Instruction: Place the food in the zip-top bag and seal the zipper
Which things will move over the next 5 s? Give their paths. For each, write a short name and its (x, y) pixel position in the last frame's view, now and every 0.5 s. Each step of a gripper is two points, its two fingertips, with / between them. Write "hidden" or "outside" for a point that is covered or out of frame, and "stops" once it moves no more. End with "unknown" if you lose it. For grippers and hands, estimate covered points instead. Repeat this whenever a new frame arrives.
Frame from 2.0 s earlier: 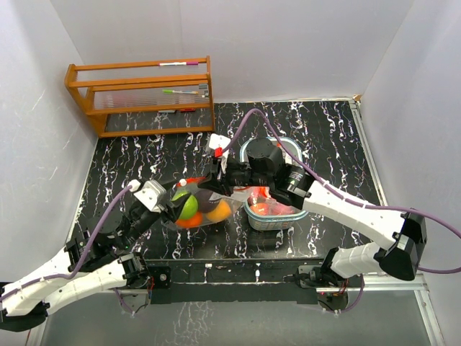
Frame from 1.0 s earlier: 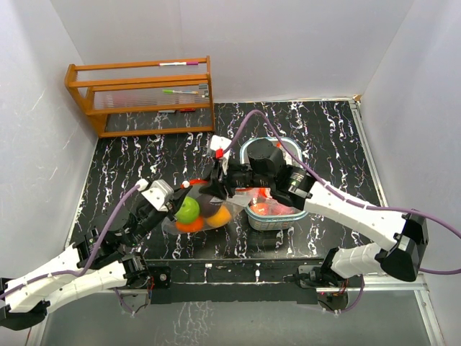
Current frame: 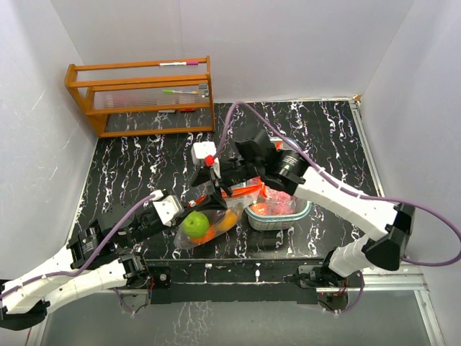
clear zip-top bag with orange zipper: (215, 216) (215, 216) (215, 216) (214, 216) (210, 216) (194, 215) (182, 211) (177, 201) (177, 197) (181, 194) (192, 199)
green apple: (195, 224) (194, 224) (194, 224) (194, 224) (190, 223) (174, 220) (161, 214) (154, 202) (157, 198) (174, 199) (192, 205)
bright orange: (202, 231) (202, 231) (202, 231) (201, 231) (196, 231) (177, 230) (162, 226) (155, 215) (157, 211) (172, 214) (184, 217)
yellow-orange fruit with leaf: (225, 220) (225, 220) (225, 220) (224, 220) (220, 221) (202, 225) (188, 225) (182, 217) (180, 210) (185, 200) (190, 196)
dark purple fruit: (212, 214) (212, 214) (212, 214) (212, 214) (208, 213) (194, 213) (184, 211) (177, 203) (174, 200) hidden hidden
robot's left gripper: (198, 205)/(199, 206) (195, 204)/(196, 205) (195, 203)/(196, 205) (195, 203)/(196, 204) (193, 201)/(194, 202) (177, 193)/(178, 194) (164, 179)/(165, 180) (154, 168)/(155, 169) (153, 167)/(154, 167) (163, 157)/(165, 158) (150, 154)/(182, 153)
robot's right gripper: (194, 208)/(190, 186) (193, 213)/(188, 198) (190, 209)/(186, 198) (187, 208)/(183, 199) (185, 202)/(184, 199) (191, 194)/(191, 191) (208, 194)/(208, 191) (220, 199)/(221, 196) (225, 197)/(226, 194) (229, 184)/(251, 168) (258, 168)/(286, 167)

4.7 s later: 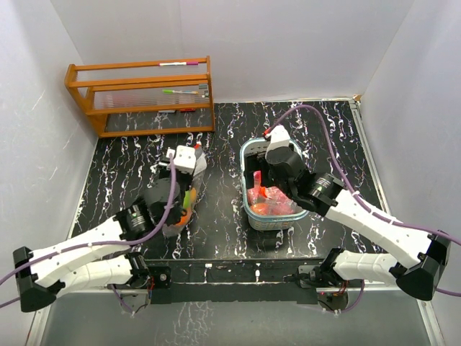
clear zip-top bag with orange zipper: (183, 193) (199, 203) (215, 213) (218, 216) stops
clear zip-top bag with orange zipper: (272, 187) (272, 188) (272, 189) (273, 189) (272, 172) (267, 170) (261, 172) (260, 171) (254, 163) (244, 151) (234, 146)
green apple: (182, 200) (201, 210) (219, 221) (223, 224) stops
bright orange: (179, 215) (187, 219) (196, 224) stops
yellow-orange fruit with leaf: (187, 195) (192, 197) (198, 199) stops
robot's left gripper: (173, 156)/(184, 158) (147, 155)/(178, 154) (133, 150)/(166, 152) (144, 151)/(176, 156) (178, 149)/(206, 166) (218, 142)/(238, 166) (237, 154)/(252, 175) (250, 167)/(251, 169) (233, 157)/(233, 158) (213, 146)/(214, 147) (203, 139)/(204, 139)
robot's right gripper: (244, 172)/(271, 166) (267, 164)/(294, 165) (264, 163)/(287, 163) (281, 161)/(283, 161) (274, 140)/(276, 140) (258, 144)/(260, 144) (253, 148)/(254, 147) (251, 150)/(252, 149) (273, 150)/(275, 150) (290, 151)/(299, 150) (261, 152)/(282, 144)

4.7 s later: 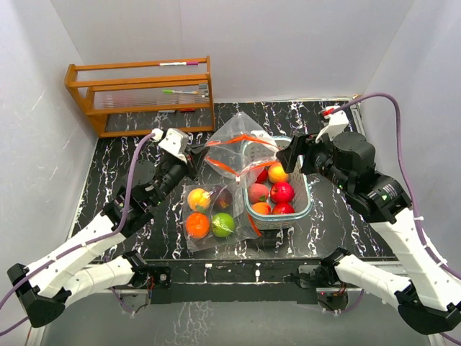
clear zip-top bag with orange zipper: (240, 146) (229, 147) (217, 148) (206, 150) (195, 151) stops
robot's left gripper: (207, 144)/(208, 145) (190, 130)/(191, 131) (159, 133)/(160, 133) (173, 151)/(175, 151) (173, 150)/(174, 150) (174, 149)/(175, 150) stops
robot's right gripper: (278, 152)/(301, 149) (258, 152)/(274, 136) (256, 156)/(278, 151) (260, 181)/(283, 180) (265, 184)/(288, 183) (269, 192)/(291, 191) (275, 183)/(281, 183) (265, 181)/(283, 179) (269, 203)/(292, 199) (272, 212)/(293, 209) (272, 192)/(279, 191)

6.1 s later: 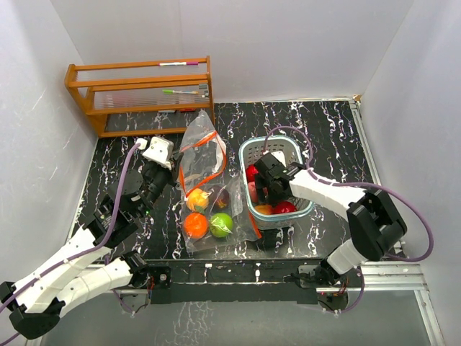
clear zip-top bag with orange zipper: (202, 153) (202, 154) (202, 154) (203, 155) (203, 156) (211, 161) (220, 162) (223, 154) (218, 155) (213, 157) (210, 158)
red pomegranate: hidden hidden hidden hidden hidden (257, 158) (239, 160) (230, 160) (226, 164) (218, 167) (205, 170)
robot's left gripper: (182, 151)/(183, 151) (182, 152)/(184, 153) (184, 153)/(185, 154) (183, 153)/(185, 154) (183, 153)/(185, 154) (195, 156)/(196, 157) (208, 158)/(209, 159) (210, 152)/(211, 152) (210, 153)/(211, 154) (216, 159)/(217, 159) (209, 158)/(210, 158)
robot's right gripper: (266, 200)/(291, 196) (269, 196)/(290, 193) (266, 189)/(290, 186) (272, 195)/(285, 194) (264, 179)/(281, 177) (248, 172)/(262, 165) (231, 176)/(239, 165) (224, 175)/(233, 167) (224, 170)/(241, 162) (218, 163)/(234, 156) (223, 165)/(239, 157)

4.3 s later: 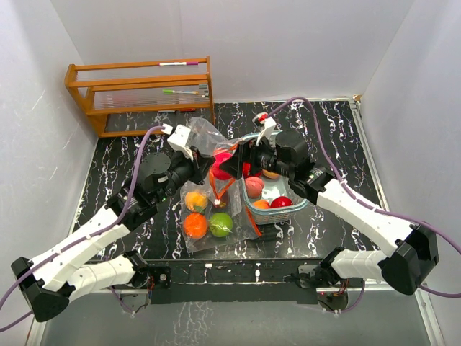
red pomegranate: (223, 166) (209, 169) (196, 172) stops
pink peach: (254, 187) (254, 187) (254, 187) (254, 187) (254, 187) (254, 187) (255, 187) (256, 186) (256, 186) (257, 183) (258, 154)
robot's left gripper: (214, 157)/(215, 158) (214, 158)/(215, 158) (189, 153)/(190, 153) (187, 153)/(188, 153) (187, 153)/(189, 153) (187, 152)/(189, 153) (188, 154)/(189, 154) (189, 154)/(190, 154) (189, 154)/(190, 154) stops
robot's right gripper: (220, 165)/(237, 157) (218, 165)/(233, 158) (242, 162)/(264, 156) (255, 181)/(280, 181) (258, 172)/(281, 171) (261, 174)/(283, 173) (268, 178)/(278, 177) (251, 167)/(272, 164) (244, 184)/(264, 181) (246, 183)/(263, 180) (244, 157)/(260, 150)

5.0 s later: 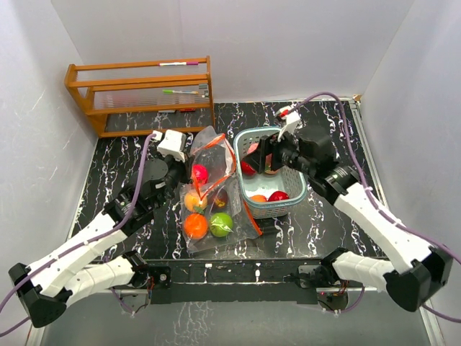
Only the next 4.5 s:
clear zip-top bag with orange zipper: (211, 160) (219, 163) stops
light blue plastic basket: (269, 173) (269, 173) (269, 173) (269, 173) (269, 173) (269, 173) (270, 176) (272, 186) stops
pink peach: (258, 154) (243, 156) (229, 158) (215, 159) (215, 163) stops
red apple: (250, 165) hidden hidden (250, 165) (250, 165) (250, 165) (250, 168) (249, 177) stops
red apple: (279, 200) (279, 200) (279, 200) (279, 200) (279, 200) (279, 200) (279, 203) (282, 213) stops
small orange fruit: (258, 202) (258, 202) (258, 202) (258, 202) (258, 202) (258, 202) (259, 205) (261, 216) stops
yellow-orange round fruit: (271, 166) (271, 166) hidden hidden (271, 166) hidden hidden hidden (270, 177) (270, 177)
robot's left gripper: (193, 155)/(194, 155) (204, 155)/(206, 155) (210, 156)/(211, 156) (209, 156)/(210, 157) (200, 155)/(201, 156) stops
robot's right gripper: (244, 157)/(259, 150) (229, 163)/(236, 150) (210, 164)/(224, 155) (214, 162)/(234, 154) (243, 164)/(267, 160) (256, 185)/(283, 184) (263, 197)/(289, 194) (267, 208)/(288, 205) (265, 192)/(276, 191) (261, 173)/(281, 171)

